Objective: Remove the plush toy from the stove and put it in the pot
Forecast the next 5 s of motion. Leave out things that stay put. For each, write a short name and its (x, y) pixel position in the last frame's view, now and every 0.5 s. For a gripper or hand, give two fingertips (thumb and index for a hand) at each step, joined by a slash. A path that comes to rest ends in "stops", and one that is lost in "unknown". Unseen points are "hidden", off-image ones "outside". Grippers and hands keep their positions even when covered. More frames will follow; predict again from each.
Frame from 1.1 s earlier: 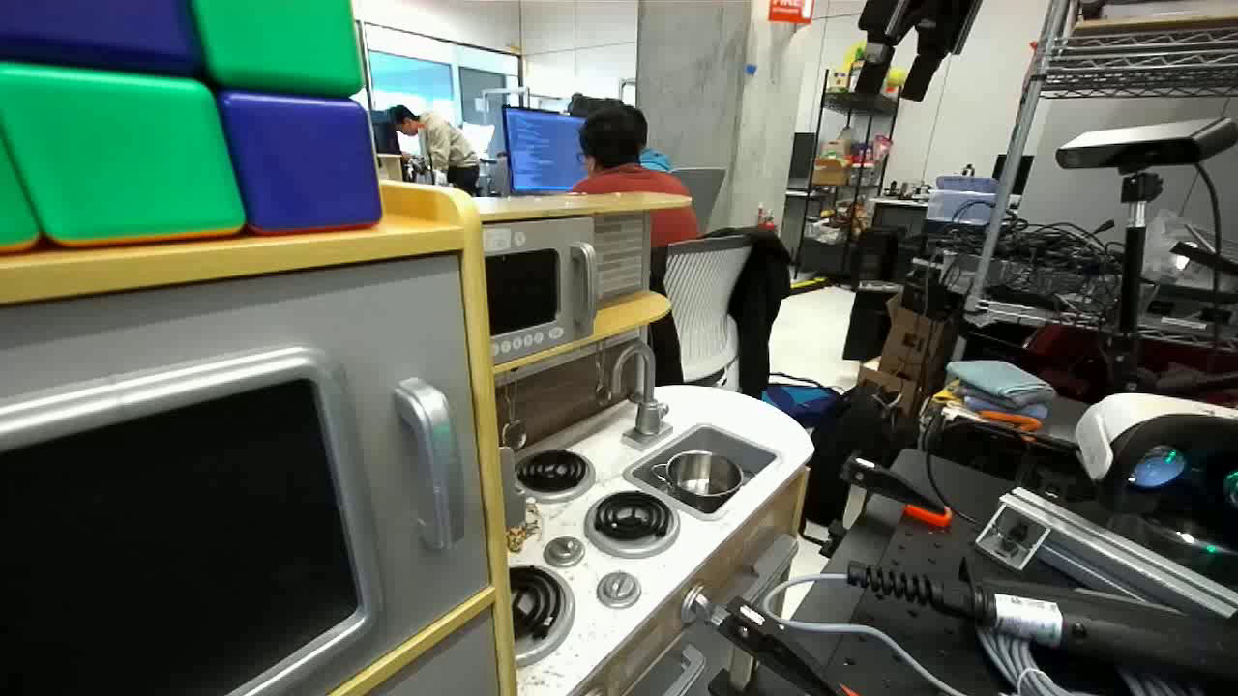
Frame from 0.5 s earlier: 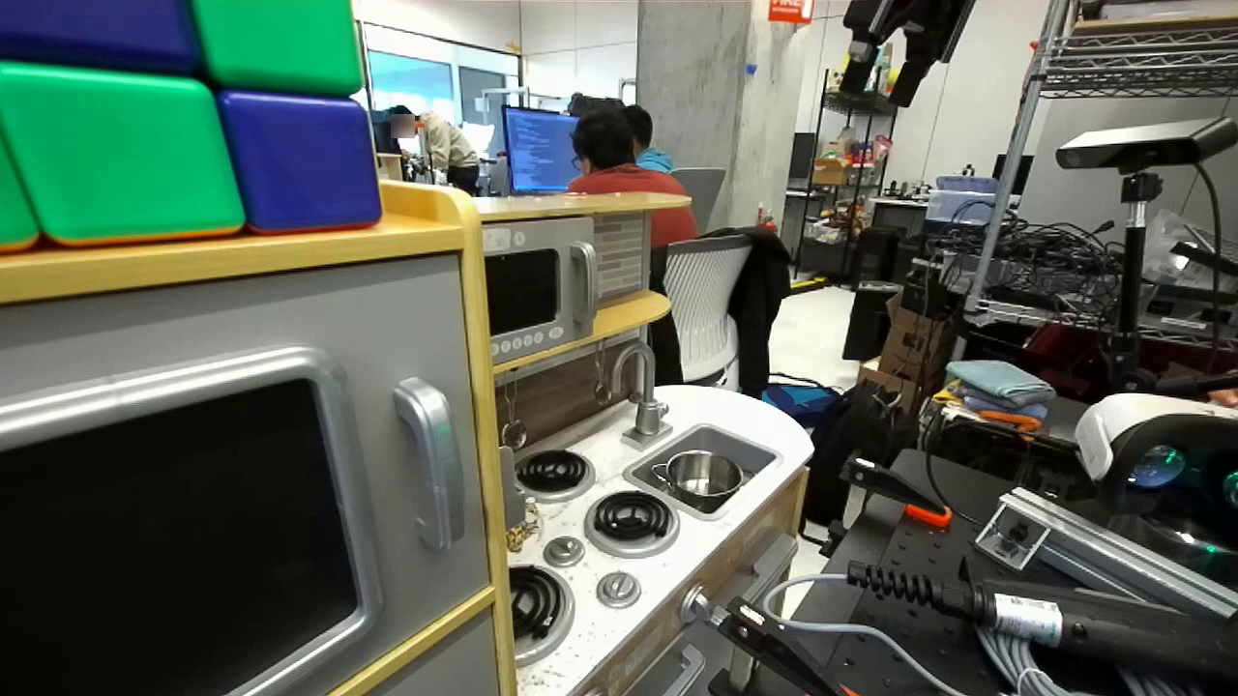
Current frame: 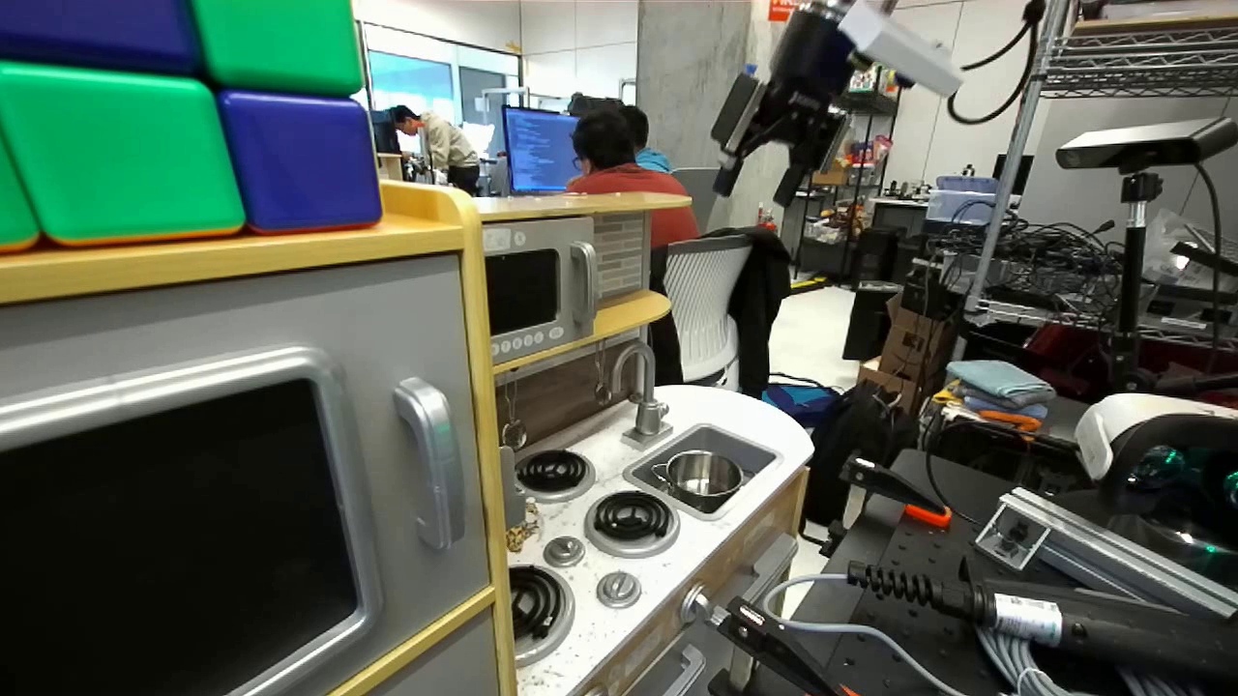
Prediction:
small spotted plush toy: (520, 526) (520, 526) (520, 526) (520, 526) (520, 526) (520, 526) (520, 526) (520, 526) (557, 504) (612, 472) (710, 456)
black robot gripper: (722, 191)/(781, 203) (663, 307)/(725, 305) (655, 312)/(715, 306) (593, 387)/(652, 373) (562, 431)/(618, 417) (542, 465)/(594, 452) (522, 499)/(569, 487) (517, 510)/(543, 504) (551, 494)/(568, 490) (600, 466)/(616, 462) (698, 450)/(714, 447)
human hand: outside (1228, 336)/(1217, 358) (1206, 341)/(1186, 359) outside outside outside outside outside outside outside outside

